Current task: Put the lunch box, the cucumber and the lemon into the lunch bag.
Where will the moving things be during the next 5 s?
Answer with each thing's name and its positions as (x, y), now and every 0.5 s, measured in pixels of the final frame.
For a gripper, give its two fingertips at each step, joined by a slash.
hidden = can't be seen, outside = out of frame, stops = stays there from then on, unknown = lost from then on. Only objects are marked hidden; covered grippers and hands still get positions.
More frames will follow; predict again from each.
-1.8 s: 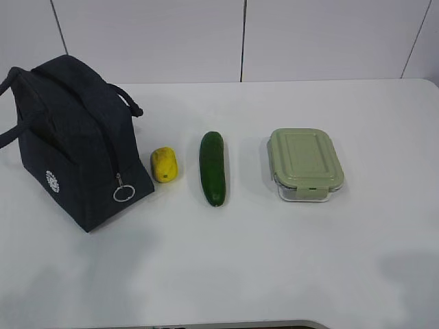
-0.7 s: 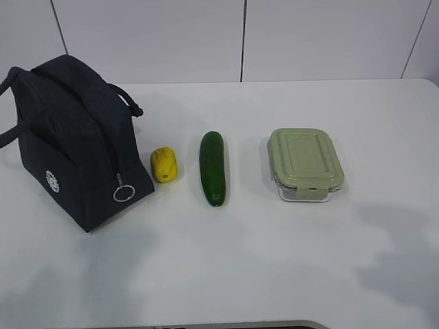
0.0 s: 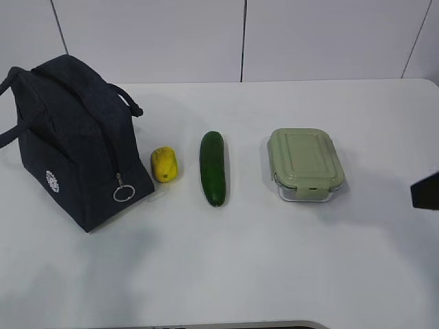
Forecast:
green-lidded glass lunch box: (306, 164) (306, 164) (306, 164) (306, 164) (306, 164) (306, 164) (306, 164) (299, 165) (294, 166) (291, 166) (289, 165)
robot's right gripper: (416, 203)/outside (331, 152)/(349, 161) (351, 132)/(360, 148) (352, 134)/(362, 148) (350, 148)/(363, 162) (339, 139)/(353, 156) (326, 139)/(340, 156) (316, 148)/(330, 164) (301, 153)/(316, 169) (296, 149)/(309, 167) (296, 156)/(310, 173)

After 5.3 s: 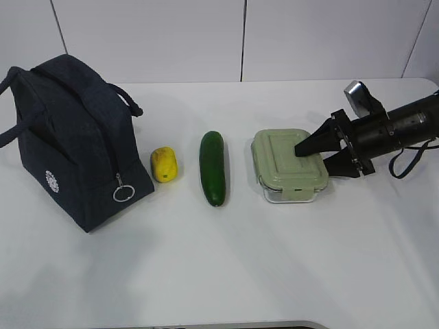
green-lidded glass lunch box: (289, 165) (287, 165) (286, 166) (286, 166) (286, 166) (286, 166) (287, 166) (288, 165) (290, 164) (291, 163) (289, 153)
robot's right gripper: (296, 156)/(310, 173) (297, 157)/(308, 171) (297, 157)/(308, 170) (297, 157)/(308, 170) (297, 157)/(307, 170) (298, 157)/(307, 170) (298, 157)/(307, 170) (301, 154)/(311, 167) (302, 152)/(313, 164) (302, 152)/(313, 164) (304, 141)/(315, 154)

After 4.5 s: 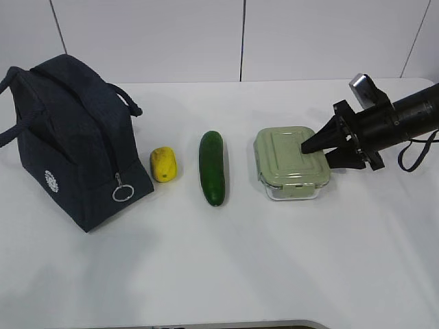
dark navy lunch bag: (81, 143) (81, 143) (81, 143) (81, 143) (81, 143) (81, 143) (85, 147) (84, 126) (79, 116) (72, 118) (89, 114)
green-lidded glass lunch box: (292, 162) (288, 152) (284, 140) (276, 121) (261, 108) (241, 99) (201, 68) (157, 53) (137, 60) (151, 85) (147, 79)
robot's left gripper: outside outside outside outside outside/(1, 93) (36, 105)/(57, 92) (67, 125)/(68, 125) (68, 83)/(69, 83) (71, 79)/(71, 79) (87, 67)/(88, 67) (100, 56)/(100, 55)
robot's right gripper: (302, 152)/(313, 164) (304, 140)/(315, 153) (294, 131)/(305, 144) (289, 109)/(299, 124) (275, 98)/(284, 115) (258, 90)/(267, 108) (219, 57)/(229, 77) (185, 31)/(196, 55) (153, 36)/(166, 61) (171, 79)/(187, 95) (155, 57)/(170, 75)

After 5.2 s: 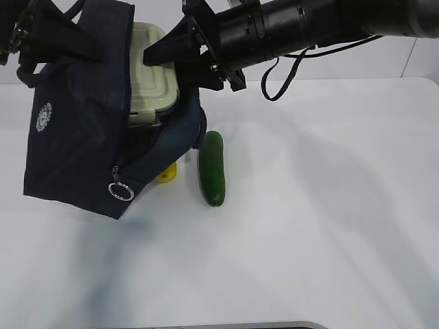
dark navy lunch bag: (106, 112) (85, 127) (77, 137) (72, 144) (72, 147) (73, 149) (73, 149) (70, 150) (65, 151) (60, 152) (59, 152)
green-lidded glass lunch box: (136, 74) (113, 98) (97, 115) (86, 128) (82, 136) (78, 143) (77, 145) (76, 151) (74, 159) (70, 159) (69, 160)
robot's left gripper: (110, 55)/(110, 55) (122, 78)/(122, 78) (112, 89)/(113, 89) (114, 107)/(115, 107) (115, 109)/(115, 108) (115, 109)/(115, 108) (115, 109)/(115, 108) (112, 111)/(113, 111) (83, 113)/(83, 113) (58, 117)/(59, 117) (51, 119)/(51, 119)
robot's right gripper: (145, 60)/(161, 79) (123, 88)/(137, 106) (102, 96)/(115, 115) (103, 107)/(117, 124) (94, 119)/(108, 136) (94, 129)/(109, 146) (93, 130)/(107, 147) (87, 126)/(104, 148) (90, 120)/(105, 142) (96, 117)/(117, 135) (166, 112)/(194, 118)

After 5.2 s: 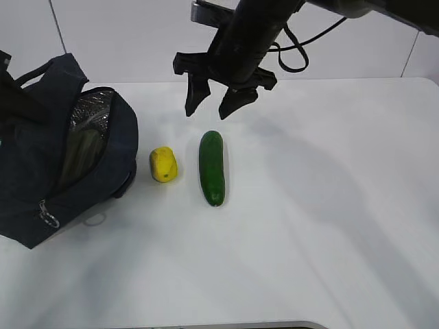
green cucumber: (213, 169) (213, 169) (213, 169) (213, 169) (214, 169) (215, 164) (159, 145) (103, 125) (85, 122) (74, 136) hidden
robot's left gripper: (51, 119)/(51, 119) (51, 119)/(52, 119) (51, 119)/(52, 118) (51, 119)/(52, 118) (51, 119)/(52, 118) (47, 125)/(48, 124) (43, 120)/(44, 119) (45, 105)/(46, 104) stops
robot's right gripper: (187, 114)/(216, 117) (198, 141)/(229, 138) (195, 150)/(226, 148) (196, 160)/(226, 158) (200, 171)/(228, 169) (204, 166)/(223, 164) (154, 107)/(174, 112) (83, 100)/(103, 113) (70, 123)/(90, 135) (65, 119)/(85, 134) (54, 108)/(86, 134)

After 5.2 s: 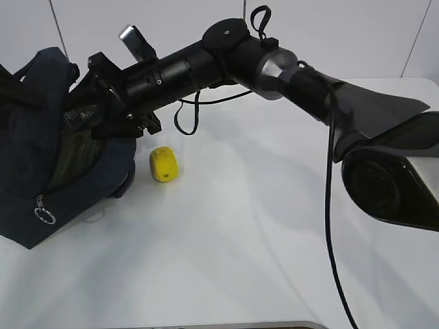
green-lidded glass lunch box: (64, 161) (60, 160) (54, 159) stops
yellow lemon: (164, 164) (164, 164) (164, 164) (164, 164) (164, 164) (164, 164) (164, 164) (161, 159) (158, 153) (113, 124) (82, 104)
robot's left gripper: (46, 104)/(46, 104) (41, 115)/(41, 115) (18, 113)/(18, 112) stops
robot's right gripper: (61, 110)/(90, 133) (95, 82)/(129, 96) (131, 89)/(165, 93) (140, 131)/(173, 131) (150, 139)/(182, 136) (144, 164)/(176, 158) (149, 168)/(180, 162) (149, 172)/(178, 166) (151, 166)/(170, 163) (124, 116)/(145, 116) (54, 109)/(77, 116)

